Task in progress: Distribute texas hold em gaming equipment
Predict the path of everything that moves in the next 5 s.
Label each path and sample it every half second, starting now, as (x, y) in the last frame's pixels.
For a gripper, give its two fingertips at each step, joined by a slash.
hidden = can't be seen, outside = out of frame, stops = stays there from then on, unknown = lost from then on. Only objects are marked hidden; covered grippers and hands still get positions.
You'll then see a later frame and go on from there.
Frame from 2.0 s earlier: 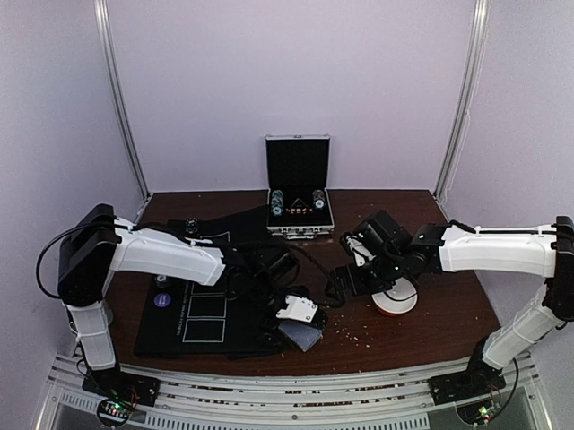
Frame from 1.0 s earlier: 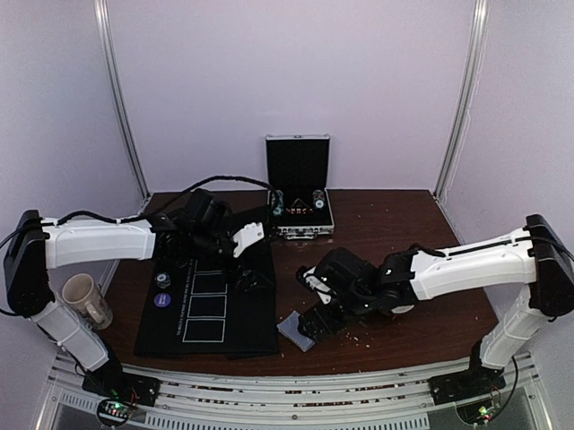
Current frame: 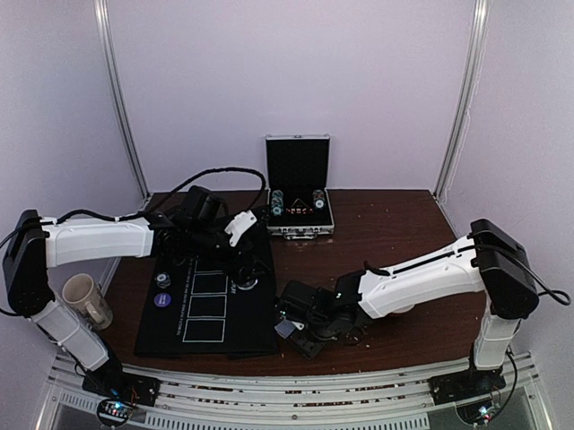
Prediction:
blue-backed card deck: (297, 331) (301, 318) (291, 293) (282, 283) (276, 286) (275, 287) (276, 288) (276, 287) (276, 286) (278, 283) (278, 282)
blue-backed playing card: (296, 329) (300, 316) (290, 291) (281, 282) (275, 284) (274, 286) (275, 285) (275, 284) (275, 283) stops
left gripper: (246, 282)/(270, 272) (246, 282)/(268, 272) (256, 281)/(271, 270) (262, 281)/(272, 270) (264, 283)/(274, 271) (263, 286)/(273, 274) (264, 283)/(274, 272) (264, 283)/(273, 270) (262, 282)/(271, 269) (260, 275)/(269, 261) (261, 273)/(268, 262)
right gripper: (287, 322)/(302, 343) (292, 311)/(307, 330) (284, 284)/(294, 303) (278, 275)/(285, 293) (273, 277)/(279, 296) (273, 279)/(278, 297) (274, 278)/(279, 297) (274, 277)/(279, 296) stops

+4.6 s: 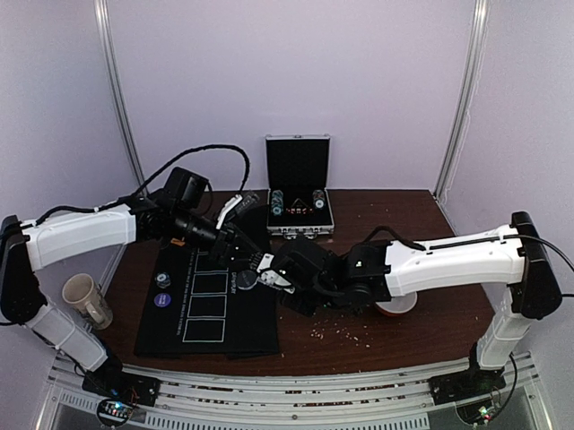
blue-backed card deck: (278, 282) (278, 281) (280, 280) (288, 278) (294, 276) (295, 275) (295, 278) (299, 282) (304, 280) stops
blue-backed playing card: (276, 279) (276, 279) (277, 276) (276, 272) (253, 243) (233, 234) (205, 249) (153, 237) (148, 211) (155, 219) (163, 229)
blue-backed playing card: hidden hidden hidden hidden (294, 272) (294, 272) (294, 276) (298, 279) (303, 277) stops
left gripper: (260, 273)/(268, 260) (261, 273)/(267, 263) (261, 271)/(266, 265) (260, 267)/(263, 263) (237, 243)/(239, 240) (218, 237)/(219, 233) (192, 253)/(193, 249) (145, 242)/(146, 239) (142, 215)/(143, 212) (148, 222)/(149, 219) (154, 231)/(155, 229)
right gripper: (275, 273)/(281, 292) (275, 272)/(281, 291) (277, 271)/(282, 290) (284, 268)/(290, 288) (289, 266)/(295, 286) (291, 265)/(296, 285) (291, 268)/(296, 287) (295, 271)/(300, 291) (300, 269)/(305, 289) stops

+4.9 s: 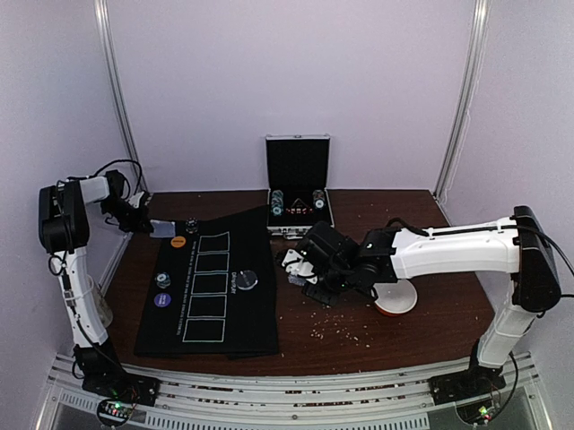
blue-backed card deck: (306, 280) (306, 280) (306, 279) (306, 279) (307, 280) (305, 273) (298, 264) (292, 259) stops
blue-backed playing card: (305, 278) (305, 278) (305, 278) (306, 278) (306, 278) (304, 271) (297, 262) (291, 257) stops
left gripper: (152, 231)/(153, 228) (158, 232)/(159, 229) (157, 229)/(159, 227) (160, 229)/(163, 225) (158, 225)/(164, 222) (211, 215)/(218, 209) (255, 232)/(261, 223) (273, 252)/(278, 241) (280, 254)/(285, 243) stops
right gripper: (301, 270)/(306, 288) (301, 269)/(306, 288) (301, 269)/(306, 288) (302, 269)/(306, 288) (303, 270)/(307, 289) (301, 263)/(305, 282) (298, 255)/(298, 274) (294, 251)/(292, 270) stops

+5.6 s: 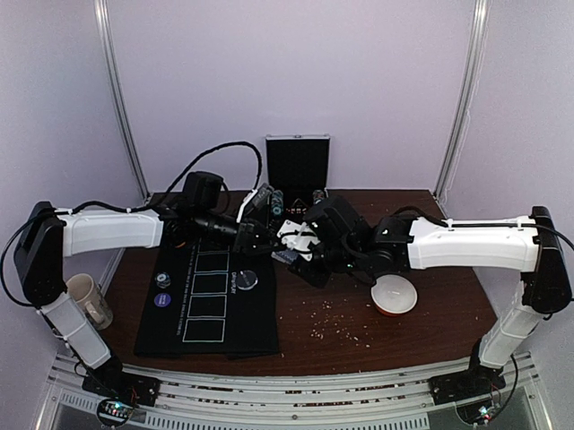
blue-backed card deck: (292, 257) (292, 257) (292, 256) (293, 255) (293, 256) (292, 256) (292, 256) (293, 256) (294, 256) (301, 254) (306, 253)
blue-backed playing card: (291, 255) (291, 255) (291, 254) (292, 254) (292, 254) (290, 254) (288, 253) (289, 253) (289, 251) (279, 237) (243, 255)
left gripper: (280, 252)/(284, 242) (281, 250)/(285, 240) (280, 247)/(284, 237) (282, 250)/(286, 239) (283, 249)/(287, 239) (279, 246)/(283, 239) (276, 244)/(279, 239) (274, 239)/(276, 235) (274, 238)/(276, 233) (264, 229)/(265, 225) (229, 249)/(230, 246)
right gripper: (294, 248)/(291, 267) (295, 248)/(292, 268) (295, 247)/(292, 266) (296, 246)/(293, 265) (295, 247)/(293, 266) (296, 247)/(294, 266) (296, 247)/(294, 266) (296, 247)/(294, 266) (297, 247)/(296, 265) (303, 245)/(301, 263) (308, 245)/(306, 263)

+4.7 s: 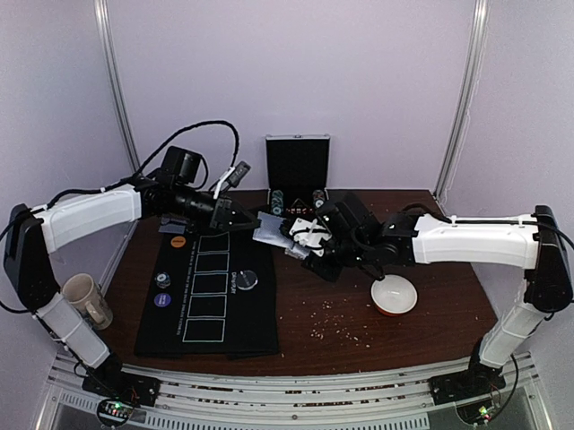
blue-backed card deck: (304, 253) (306, 254) (306, 255) (306, 256) (306, 254) (305, 250) (297, 242) (287, 245) (282, 246) stops
blue-backed playing card: (274, 230) (226, 274) (187, 313) (164, 323) (158, 324) stops
blue-backed playing card: (303, 250) (305, 251) (306, 252) (305, 253) (305, 251) (304, 247) (296, 239) (286, 243) (281, 245) (278, 244) (272, 242)
left gripper: (259, 225)/(260, 221) (213, 268)/(215, 264) (175, 307)/(177, 304) (151, 319)/(154, 315) (143, 320)/(149, 317) (161, 301)/(171, 294) (240, 239)/(246, 229) (261, 239)/(266, 226) (271, 237)/(274, 226) (267, 234)/(270, 227) (262, 229)/(264, 225)
right gripper: (306, 244)/(304, 262) (309, 245)/(307, 264) (309, 247)/(307, 266) (309, 247)/(306, 266) (309, 245)/(306, 264) (308, 241)/(305, 260) (300, 234)/(296, 253) (291, 237)/(286, 256) (286, 238)/(281, 258) stops

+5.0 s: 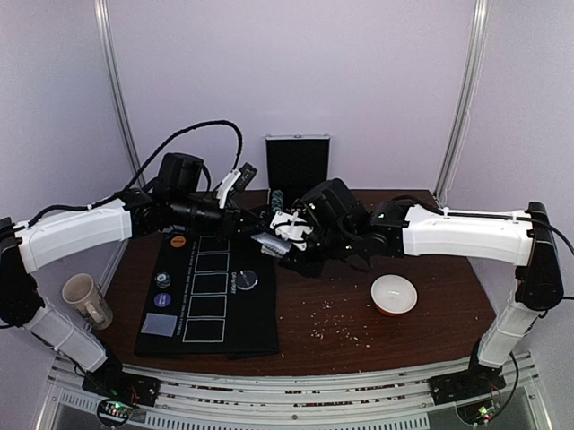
blue-backed card deck: (282, 248) (282, 248) (283, 248) (288, 246) (291, 245) (293, 247) (294, 248) (294, 248) (294, 248) (294, 247) (295, 242)
blue-backed playing card: (273, 242) (267, 237) (243, 216) (192, 196) (163, 206) (163, 216) (170, 218) (173, 221) stops
left gripper: (262, 229)/(264, 225) (257, 224)/(258, 220) (235, 211)/(236, 206) (184, 194)/(185, 189) (157, 204)/(159, 201) (158, 214)/(160, 211) (164, 217)/(166, 213) (166, 220)/(168, 217) (163, 221)/(166, 217) (174, 215)/(181, 210) (222, 197)/(231, 191)
right gripper: (286, 240)/(281, 260) (286, 240)/(281, 260) (288, 240)/(282, 259) (291, 238)/(287, 258) (294, 237)/(290, 257) (296, 239)/(292, 259) (298, 240)/(293, 261) (298, 240)/(293, 261) (298, 240)/(293, 261) (298, 239)/(293, 259) (299, 235)/(294, 256)

